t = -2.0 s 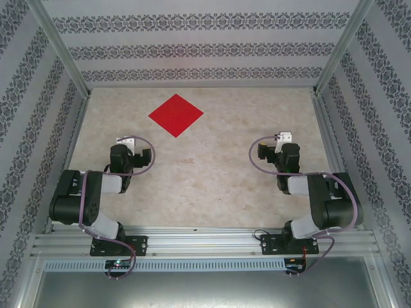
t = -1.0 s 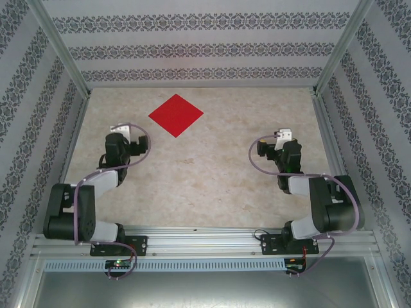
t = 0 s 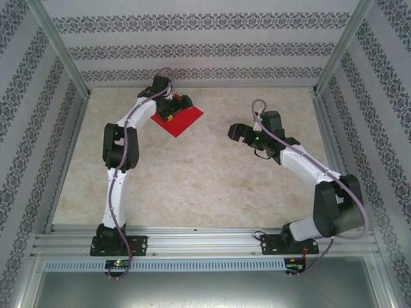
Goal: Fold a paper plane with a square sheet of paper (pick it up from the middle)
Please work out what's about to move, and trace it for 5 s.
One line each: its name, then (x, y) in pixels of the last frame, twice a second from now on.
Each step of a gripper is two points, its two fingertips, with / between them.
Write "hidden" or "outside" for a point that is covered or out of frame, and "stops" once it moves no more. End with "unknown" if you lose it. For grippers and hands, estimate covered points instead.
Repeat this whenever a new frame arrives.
red square paper sheet: (176, 115) (179, 128) (185, 152) (194, 159) (202, 163) (211, 166) stops
robot's left gripper: (174, 117)/(190, 108) (175, 138)/(192, 130) (179, 170)/(196, 166) (156, 162)/(176, 157) (147, 170)/(167, 163) (147, 168)/(167, 162) (150, 167)/(170, 162) stops
robot's right gripper: (231, 132)/(248, 138) (228, 140)/(246, 147) (216, 144)/(230, 148) (189, 148)/(200, 150) (198, 158)/(210, 161) (216, 166)/(228, 171) (210, 156)/(222, 159) (217, 162)/(229, 168) (215, 159)/(227, 162) (211, 157)/(225, 159) (205, 160)/(227, 158)

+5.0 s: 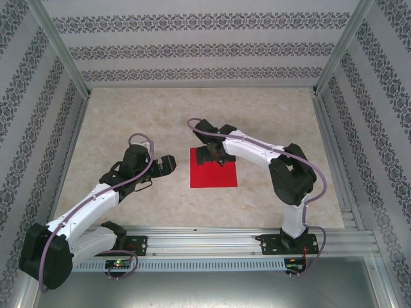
robot's right gripper: (205, 160)/(227, 158) (205, 167)/(226, 164) (204, 170)/(225, 168) (203, 163)/(225, 163) (203, 166)/(224, 166) (203, 166)/(223, 166) (203, 166)/(222, 166) (208, 165)/(218, 165) (207, 160)/(214, 161) (203, 153)/(209, 157) (208, 161)/(218, 167)

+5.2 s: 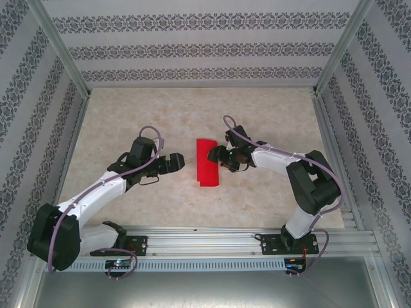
robot's left gripper: (164, 166)/(183, 162) (172, 166)/(189, 162) (172, 167)/(190, 163) (172, 167)/(190, 163) (172, 168)/(190, 163) (173, 166)/(190, 162) (184, 166)/(191, 164) (201, 164)/(202, 164) (205, 166)/(205, 166) stops
robot's right gripper: (210, 160)/(221, 165) (216, 163)/(228, 168) (213, 163)/(227, 168) (213, 164)/(227, 168) (213, 164)/(227, 168) (213, 164)/(227, 168) (214, 164)/(227, 168) (214, 164)/(228, 168) (214, 164)/(228, 168) (213, 163)/(228, 167) (216, 156)/(219, 157)

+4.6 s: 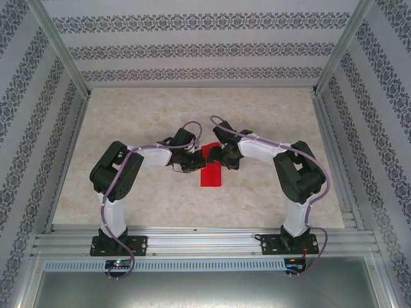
robot's right gripper: (212, 162)/(228, 166) (214, 157)/(216, 158) (212, 161)/(214, 162) (216, 167)/(218, 168) (215, 162)/(216, 163) (217, 173)/(218, 174) (214, 171)/(215, 171) (217, 179)/(218, 179) (217, 184)/(218, 185) (216, 182)/(217, 183) (219, 180)/(220, 181)

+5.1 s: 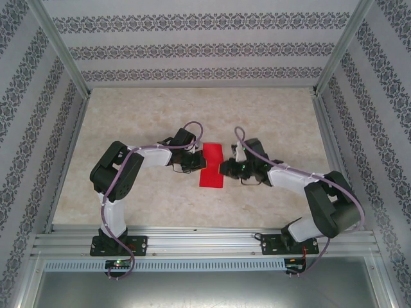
robot's right gripper: (219, 171)/(220, 171) (216, 157)/(217, 158) (217, 162)/(218, 163) (216, 151)/(217, 152) (216, 157)/(217, 158) (215, 147)/(216, 147) (216, 152)/(218, 153) (218, 148)/(219, 149) (219, 148)/(221, 149) (219, 150)/(220, 151) (220, 155)/(221, 156)

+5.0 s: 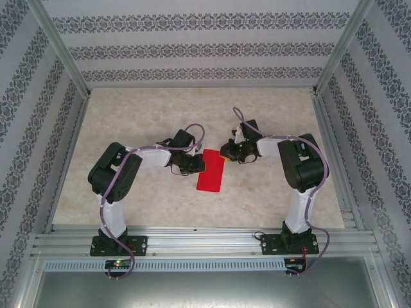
robot's left gripper: (204, 171)/(204, 171) (204, 171)/(204, 171) (204, 171)/(204, 171) (203, 172)/(204, 172) (203, 172)/(204, 172) (203, 172)/(204, 172) (203, 172)/(204, 172) (201, 168)/(204, 168) (193, 172)/(198, 170) stops
robot's right gripper: (220, 155)/(221, 156) (218, 150)/(220, 151) (220, 150)/(222, 150) (216, 165)/(217, 166) (212, 172)/(214, 173) (213, 183)/(214, 184) (212, 191)/(213, 191) (215, 177)/(219, 179) (215, 178)/(221, 181) stops

